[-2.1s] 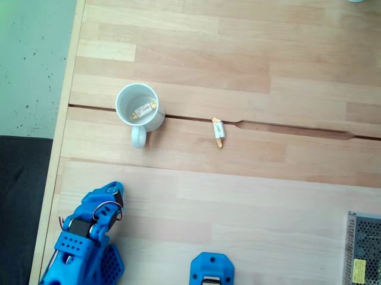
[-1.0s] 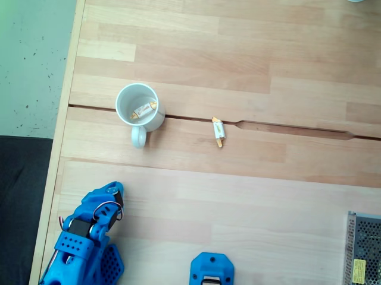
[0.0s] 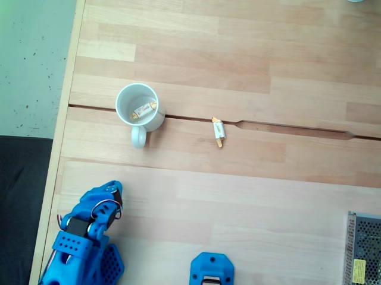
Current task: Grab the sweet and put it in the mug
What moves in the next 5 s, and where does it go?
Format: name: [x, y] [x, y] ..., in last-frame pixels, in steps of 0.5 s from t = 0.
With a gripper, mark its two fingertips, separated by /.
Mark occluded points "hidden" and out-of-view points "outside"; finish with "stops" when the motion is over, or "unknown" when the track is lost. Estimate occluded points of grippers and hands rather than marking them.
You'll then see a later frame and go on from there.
blue robot gripper: [117, 188]/[120, 189] [111, 193]/[115, 195] [120, 200]/[123, 202] [143, 185]/[147, 187] [160, 165]/[164, 166] [175, 160]/[178, 162] [186, 164]/[189, 166] [190, 163]/[193, 164] [198, 159]/[201, 161] [202, 154]/[206, 156] [207, 150]/[211, 151]

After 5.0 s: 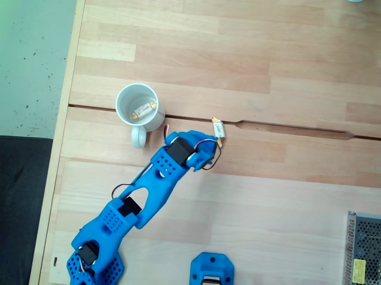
blue robot gripper: [207, 150]/[211, 151] [212, 143]/[216, 145] [218, 137]/[221, 139] [217, 134]/[221, 136] [212, 131]/[215, 132] [212, 131]/[216, 132] [212, 131]/[216, 132] [211, 131]/[229, 130] [210, 131]/[236, 130] stops

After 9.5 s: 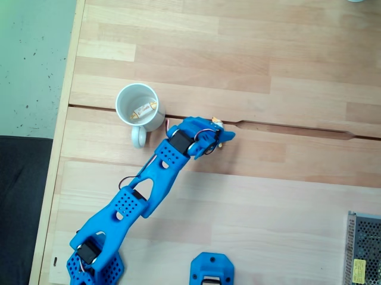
blue robot gripper: [207, 132]/[235, 135] [205, 130]/[233, 132] [203, 128]/[232, 130] [203, 128]/[232, 130] [203, 128]/[232, 130] [203, 128]/[232, 130] [203, 128]/[232, 130] [203, 128]/[232, 130] [203, 128]/[232, 130] [198, 122]/[227, 122] [193, 117]/[221, 117]

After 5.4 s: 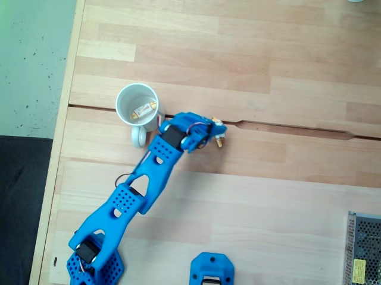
white and gold wrapped sweet: [218, 131] [218, 131] [218, 132] [218, 132] [217, 131] [213, 128] [209, 124] [201, 117] [194, 104] [172, 97] [145, 91]
blue robot gripper: [198, 126]/[226, 128] [201, 129]/[229, 132] [201, 131]/[228, 135] [201, 131]/[228, 135] [201, 130]/[226, 134] [202, 129]/[221, 132] [202, 127]/[215, 129] [196, 120]/[209, 122] [189, 108]/[202, 110] [167, 101]/[180, 102] [141, 95]/[154, 95]

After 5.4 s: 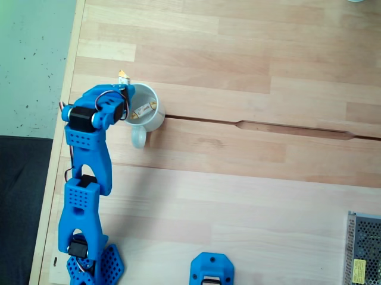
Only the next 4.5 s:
white and gold wrapped sweet: [124, 87] [122, 87] [120, 87] hidden hidden hidden hidden [133, 108] [133, 108] [142, 110]
blue robot gripper: [120, 91]/[133, 90] [118, 90]/[131, 89] [116, 90]/[129, 88] [116, 99]/[129, 97] [125, 107]/[137, 106] [143, 114]/[156, 115] [132, 110]/[145, 110] [130, 108]/[144, 108] [130, 108]/[145, 107] [130, 108]/[154, 106]

